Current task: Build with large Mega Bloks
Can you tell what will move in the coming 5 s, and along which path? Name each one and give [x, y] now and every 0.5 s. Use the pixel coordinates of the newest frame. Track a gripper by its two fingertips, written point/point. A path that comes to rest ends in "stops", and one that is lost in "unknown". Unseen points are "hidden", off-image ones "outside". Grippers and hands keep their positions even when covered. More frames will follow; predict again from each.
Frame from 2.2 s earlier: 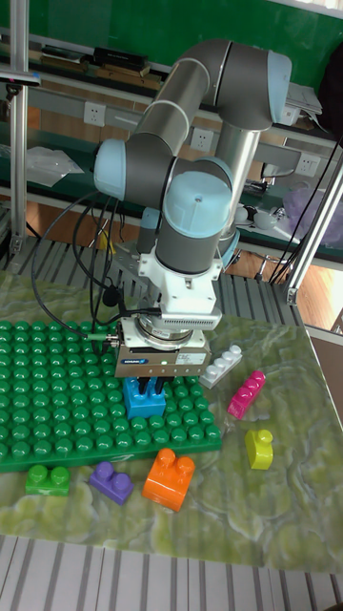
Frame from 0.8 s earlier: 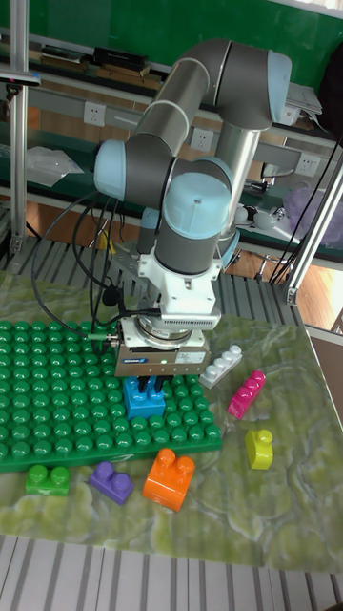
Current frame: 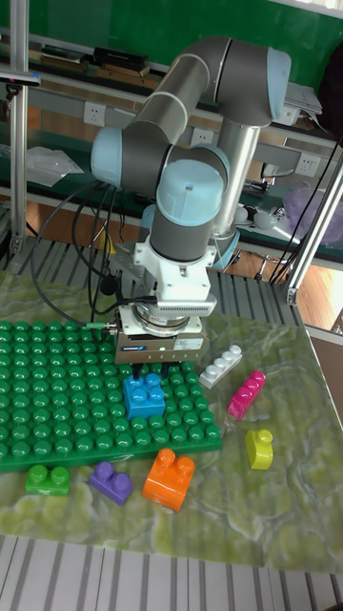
robot gripper: [136, 379]/[164, 378] [137, 379]/[160, 378] [138, 379]/[157, 378] [138, 380]/[155, 379] [138, 381]/[154, 381] [139, 381]/[155, 380] [139, 380]/[156, 380] [140, 381]/[156, 381] [139, 387]/[156, 386] [139, 393]/[156, 392] [139, 397]/[156, 396]

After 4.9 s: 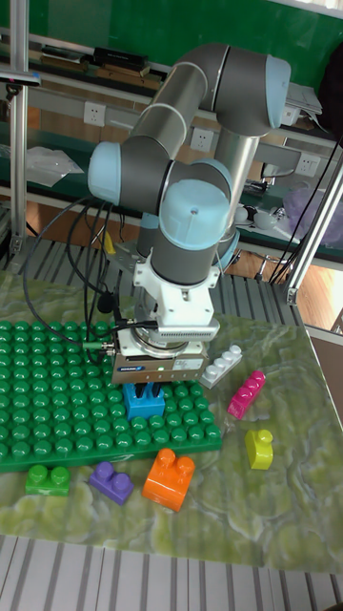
robot gripper: [139, 397]/[155, 396] [140, 397]/[156, 396] [140, 397]/[157, 396] [141, 397]/[158, 396] [154, 400]/[171, 399] [167, 403]/[185, 402] [179, 416]/[197, 417] [189, 438]/[207, 439] [193, 452]/[213, 455] [188, 454]/[211, 460] [169, 457]/[213, 469]

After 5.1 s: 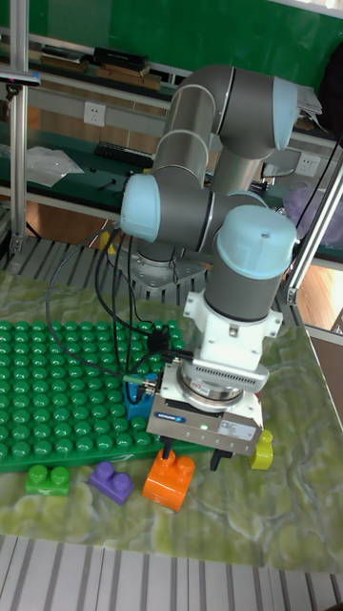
robot gripper: [165, 458]/[213, 470] [160, 461]/[208, 473] [155, 465]/[203, 476] [150, 468]/[198, 479] [146, 470]/[198, 482] [143, 472]/[199, 485] [140, 473]/[199, 488] [141, 472]/[199, 489] [142, 472]/[198, 489] [146, 474]/[196, 490] [149, 475]/[194, 490]

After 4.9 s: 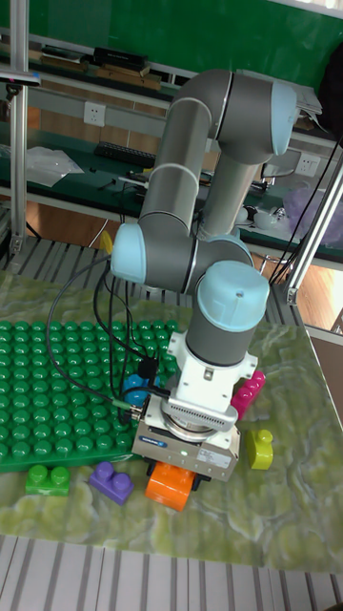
orange curved block: [171, 482] [172, 479] [174, 477] [177, 471] [184, 446] [174, 420] [159, 395] [156, 389] [154, 385] [153, 387] [152, 388]
robot gripper: [149, 475]/[194, 490] [150, 473]/[196, 488] [151, 471]/[197, 485] [154, 465]/[201, 477] [160, 442]/[209, 448] [150, 419]/[197, 421] [135, 396]/[181, 394] [132, 392]/[178, 389] [131, 389]/[176, 386] [129, 390]/[175, 388] [128, 392]/[175, 391]

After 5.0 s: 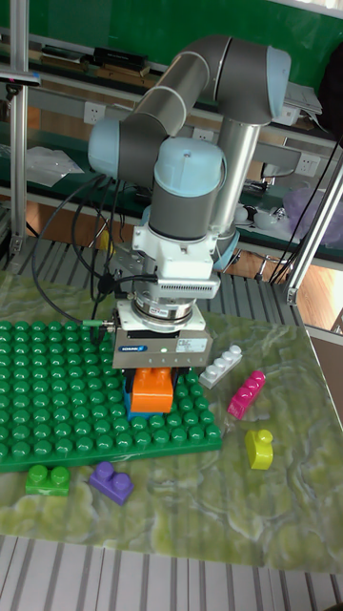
orange curved block: [152, 388] [152, 387] [151, 385] [151, 383] [151, 380] [152, 379] [152, 379] [151, 382] stops
robot gripper: [128, 392]/[175, 391] [128, 390]/[174, 389] [128, 389]/[173, 387] [128, 386]/[172, 384] [128, 384]/[172, 381] [130, 382]/[173, 380] [130, 383]/[173, 380] [129, 386]/[172, 383] stops

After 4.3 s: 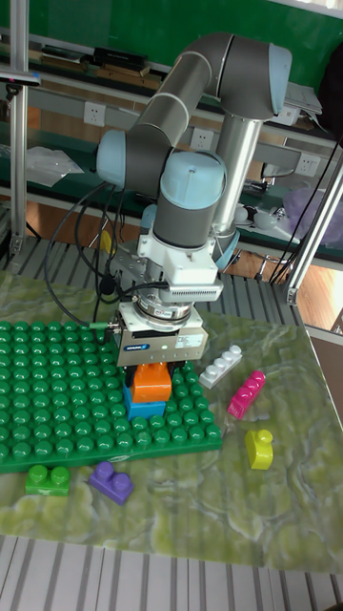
green two-stud block: [48, 482] [48, 482] [48, 482] [48, 482] [48, 483] [49, 484] [49, 484] [49, 486] [49, 487] [49, 488] [50, 490]

